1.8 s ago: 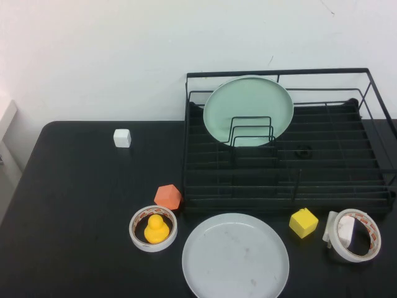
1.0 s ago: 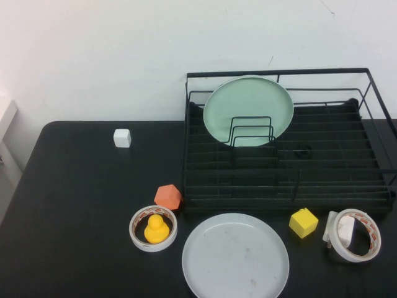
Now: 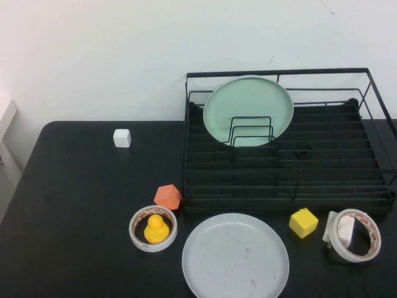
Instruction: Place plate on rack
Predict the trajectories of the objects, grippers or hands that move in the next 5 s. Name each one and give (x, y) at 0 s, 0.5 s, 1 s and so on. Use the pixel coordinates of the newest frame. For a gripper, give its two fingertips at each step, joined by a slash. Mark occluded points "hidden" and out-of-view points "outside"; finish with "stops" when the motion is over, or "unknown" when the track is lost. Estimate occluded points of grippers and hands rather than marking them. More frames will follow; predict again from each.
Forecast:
gray plate: (235, 259) (235, 259) (235, 259) (235, 259) (235, 259) (237, 259) (242, 264) (250, 271) (264, 256) (287, 249) (315, 267)
robot's left gripper: outside (2, 259)/(2, 259) (76, 247)/(78, 248) (145, 255)/(171, 257) (161, 259)/(186, 259) (179, 262)/(203, 264) (194, 261)/(197, 261) (200, 266)/(200, 266) (217, 240)/(217, 240) (235, 204)/(235, 204) (287, 223)/(287, 224)

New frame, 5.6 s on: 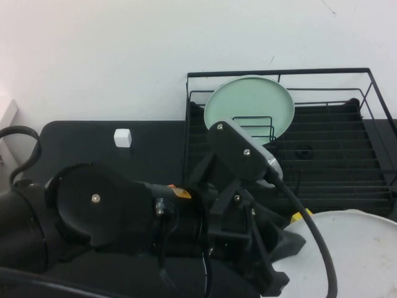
gray plate: (349, 288) (340, 202) (332, 116) (299, 66) (270, 85) (262, 92) (261, 83) (260, 78) (260, 83) (258, 97) (259, 120)
robot's left gripper: (281, 230)/(295, 245) (199, 171)/(204, 174) (102, 217)/(102, 217) (67, 260)/(67, 260) (66, 265)/(66, 265) (66, 266)/(66, 266) (66, 266)/(66, 266) (65, 266)/(66, 266) (64, 260)/(64, 260) stops
robot's right gripper: outside outside (365, 93)/(369, 86) (319, 39)/(320, 32) (286, 63)/(287, 57) (278, 74)/(280, 68) (278, 66)/(281, 60) (278, 62)/(280, 56) (277, 67)/(279, 60) (274, 80)/(276, 74) (269, 89)/(279, 71)

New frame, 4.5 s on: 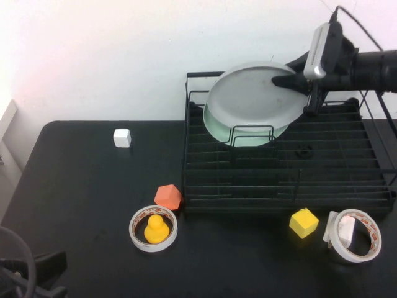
gray plate: (258, 97) (259, 120) stops
robot's left gripper: (64, 260)/(64, 260) (64, 260)/(64, 260) (66, 262)/(66, 262) (48, 271)/(48, 271) (21, 297)/(21, 297) outside stops
robot's right gripper: (274, 80)/(276, 74) (269, 89)/(279, 71) (277, 37)/(290, 15) outside outside outside outside outside outside outside outside

